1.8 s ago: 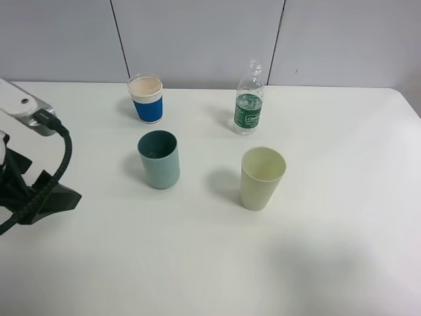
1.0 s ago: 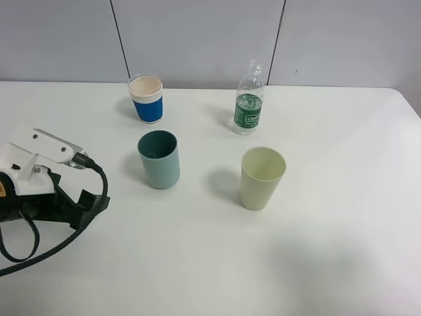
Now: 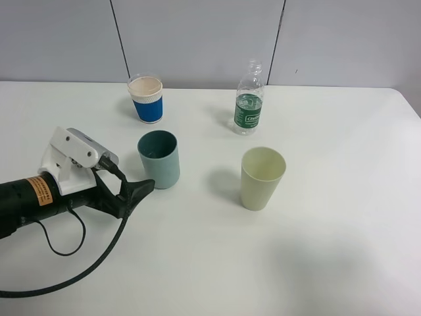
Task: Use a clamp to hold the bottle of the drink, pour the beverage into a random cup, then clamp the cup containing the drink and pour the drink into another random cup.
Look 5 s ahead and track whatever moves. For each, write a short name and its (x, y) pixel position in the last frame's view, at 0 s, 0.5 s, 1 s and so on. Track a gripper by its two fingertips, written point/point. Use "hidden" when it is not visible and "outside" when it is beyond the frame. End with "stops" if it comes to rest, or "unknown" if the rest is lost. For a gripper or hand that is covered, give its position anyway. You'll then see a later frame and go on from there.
teal cup: (159, 159) (159, 159) (159, 159) (159, 159) (160, 160) (158, 150) (144, 126) (148, 126) (177, 117) (193, 115) (214, 117)
black robot gripper: (154, 182)/(109, 157) (162, 198)/(117, 172) (173, 185)/(129, 159) (183, 178)/(139, 152) (183, 174)/(145, 154) (180, 161)/(144, 145) (163, 137)/(126, 121) (163, 141)/(128, 119) (197, 135)/(162, 106) (211, 132)/(178, 99) (227, 139)/(202, 97)

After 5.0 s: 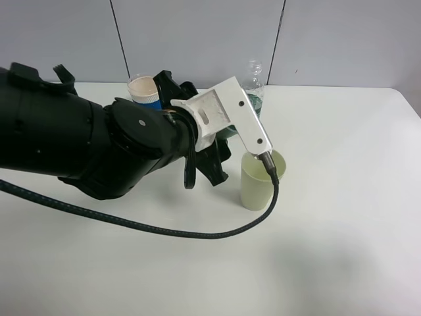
teal cup: (214, 117) (220, 115) (226, 113) (231, 111) (235, 106) (240, 99) (247, 91) (254, 84) (262, 76) (266, 75) (236, 86)
black robot gripper: (227, 139)/(202, 97) (226, 136)/(208, 90) (224, 133)/(214, 84) (223, 130)/(220, 77) (223, 126)/(226, 74) (224, 120)/(234, 69) (227, 112)/(245, 64) (232, 104)/(256, 57) (239, 88)/(277, 47) (242, 84)/(283, 43) (220, 110)/(233, 54)

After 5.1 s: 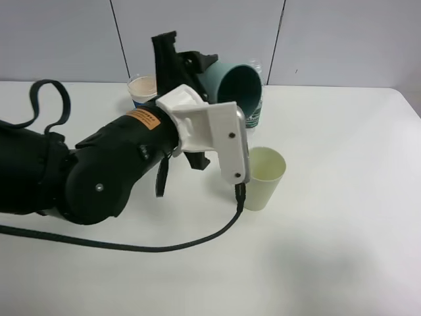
teal cup: (225, 90) (155, 99) (109, 128) (97, 142) (104, 150) (111, 157) (116, 163) (115, 166) stops
black robot gripper: (212, 119)/(216, 57) (177, 121)/(125, 86) (135, 138)/(86, 126) (123, 152)/(74, 140) (128, 159)/(83, 146) (134, 166)/(92, 153) (139, 172)/(98, 157) (141, 176)/(92, 158) (130, 187)/(80, 168) (105, 143)/(56, 135) (73, 87)/(19, 83)

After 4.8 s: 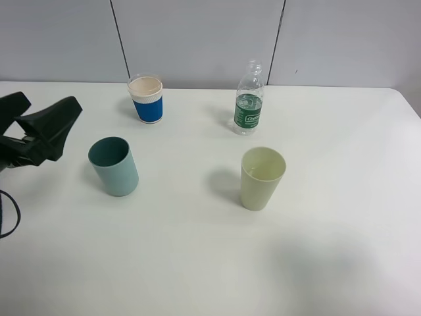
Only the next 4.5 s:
black robot gripper: (77, 101)/(26, 96) (64, 58)/(5, 54) outside outside outside outside outside outside outside outside

